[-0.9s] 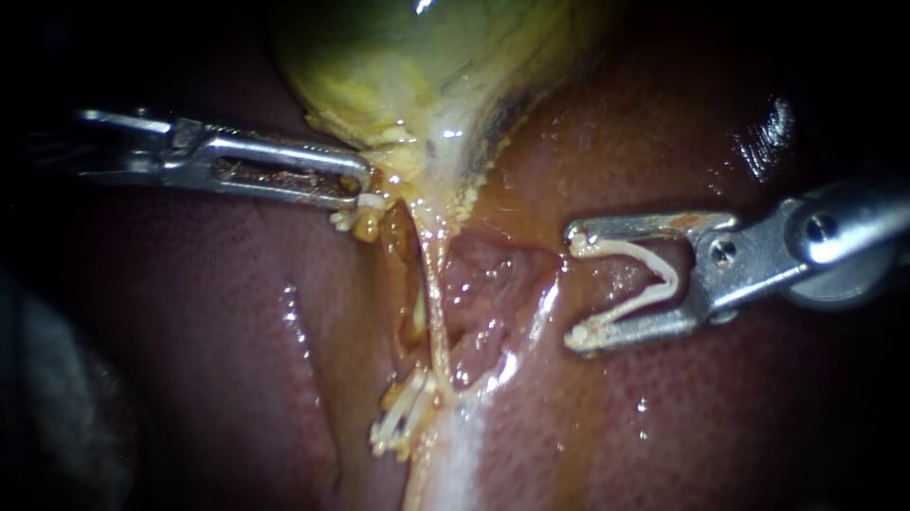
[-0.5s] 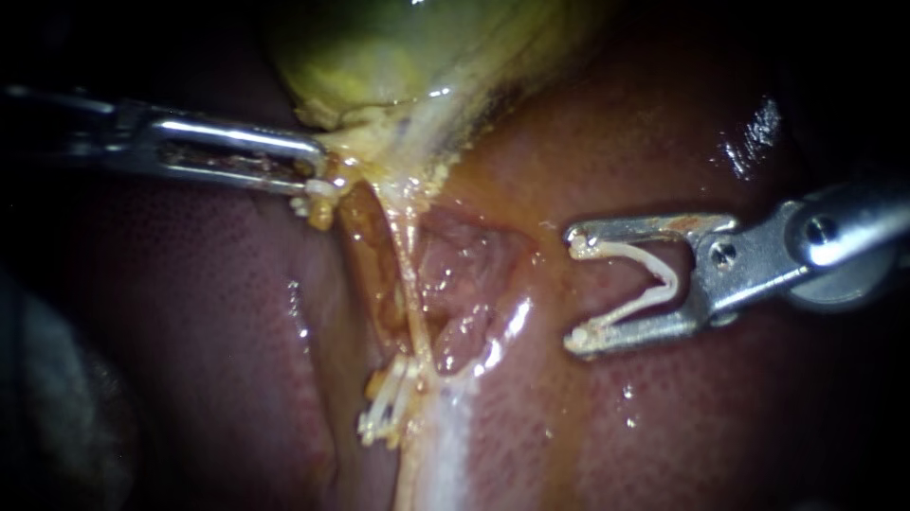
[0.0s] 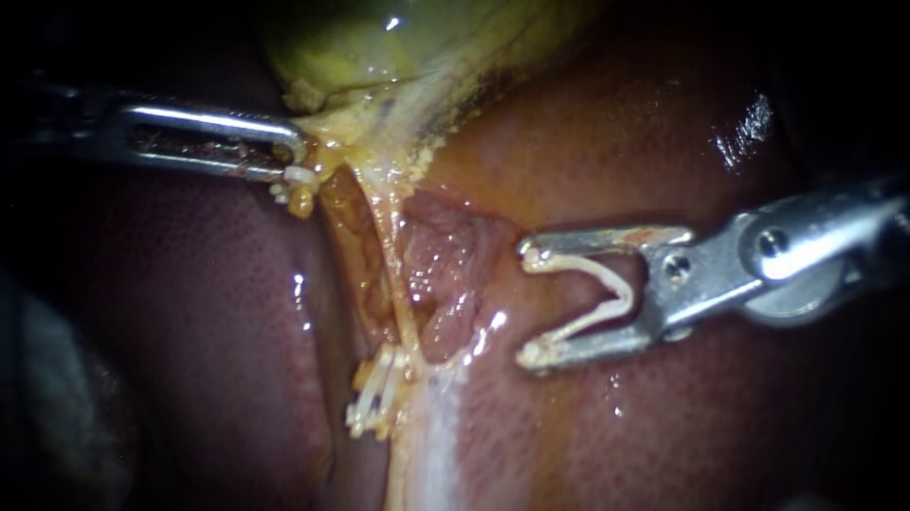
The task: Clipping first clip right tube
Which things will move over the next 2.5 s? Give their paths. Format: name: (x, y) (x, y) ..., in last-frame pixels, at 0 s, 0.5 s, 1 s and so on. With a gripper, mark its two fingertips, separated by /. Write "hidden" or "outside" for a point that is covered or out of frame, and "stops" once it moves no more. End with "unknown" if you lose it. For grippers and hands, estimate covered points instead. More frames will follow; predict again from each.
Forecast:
white surgical clip: (577, 305) (473, 331) (404, 360) (392, 387) (382, 412) (375, 395)
right gripper: (519, 248)/(519, 361) (427, 284)/(408, 379) (358, 320)/(344, 406) (342, 347)/(330, 434) (324, 379)/(317, 457) (314, 379)/(310, 414)

